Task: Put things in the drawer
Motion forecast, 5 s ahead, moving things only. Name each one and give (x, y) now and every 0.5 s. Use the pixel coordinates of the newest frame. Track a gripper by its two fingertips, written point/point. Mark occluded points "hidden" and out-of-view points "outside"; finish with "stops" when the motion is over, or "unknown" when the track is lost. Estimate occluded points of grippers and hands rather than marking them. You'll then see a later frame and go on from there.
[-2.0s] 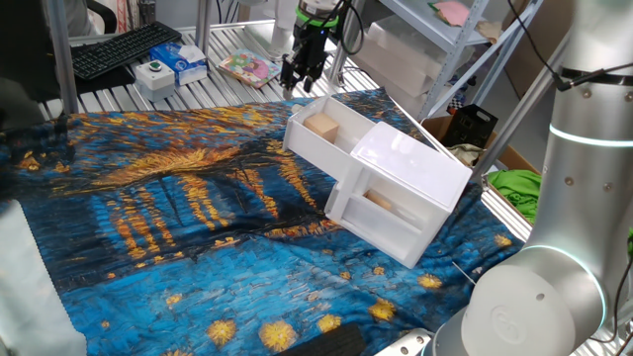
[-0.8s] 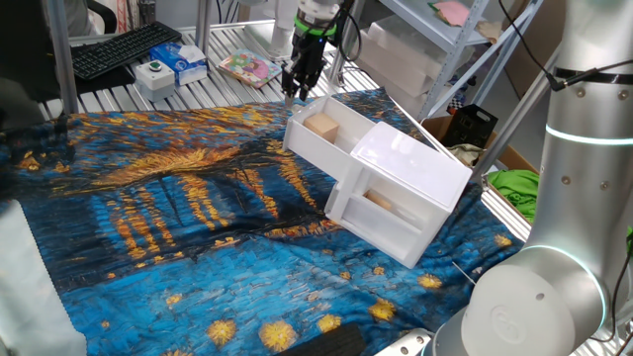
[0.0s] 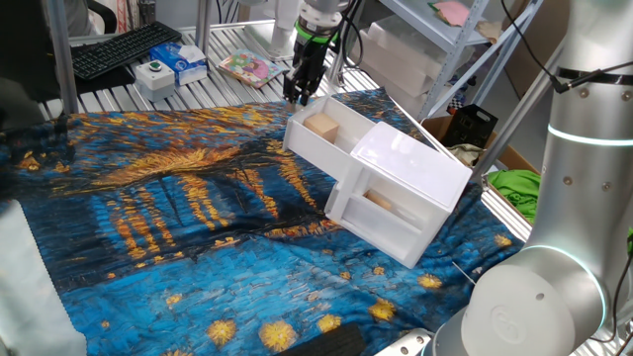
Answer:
white plastic drawer: (338, 146) (338, 146) (338, 146) (338, 146) (338, 145) (341, 147) (347, 152) (350, 154) (353, 157) (357, 159) (362, 162)
wooden block: (320, 130) (320, 130) (321, 129) (321, 129) (321, 129) (324, 131) (329, 135) (332, 137) (335, 139) (339, 142) (343, 144)
gripper: (290, 110)/(301, 105) (290, 112)/(301, 106) (290, 112)/(300, 107) (292, 112)/(298, 109) (294, 110)/(300, 107) (298, 114)/(304, 111) (302, 118)/(308, 114) (304, 120)/(310, 116) (307, 122)/(313, 119) (310, 125)/(317, 121) (315, 127)/(321, 124)

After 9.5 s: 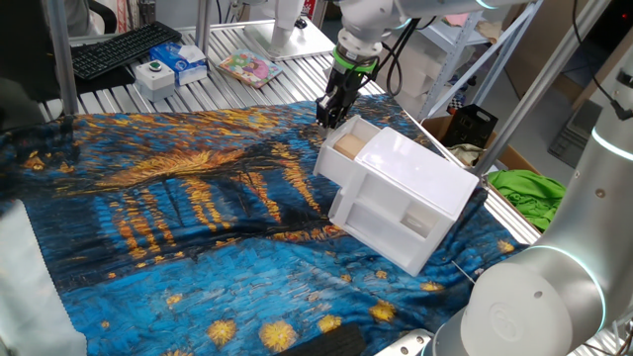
white plastic drawer: (371, 168) (370, 168) (370, 168) (370, 169) (370, 169) (369, 169) (369, 169) (370, 170) (373, 171) (376, 173) (382, 176)

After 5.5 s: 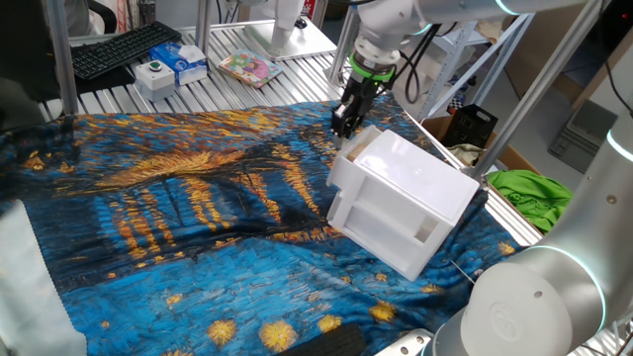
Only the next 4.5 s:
white plastic drawer: (387, 179) (394, 183) (399, 185) (403, 187) stops
gripper: (336, 143)/(342, 140) (342, 147)/(348, 144) (346, 150)/(352, 146) (348, 151)/(354, 148) (350, 152)/(356, 149) (351, 152)/(356, 149) (350, 153)/(357, 149) (344, 152)/(357, 146) (326, 145)/(350, 137) (309, 140)/(325, 136)

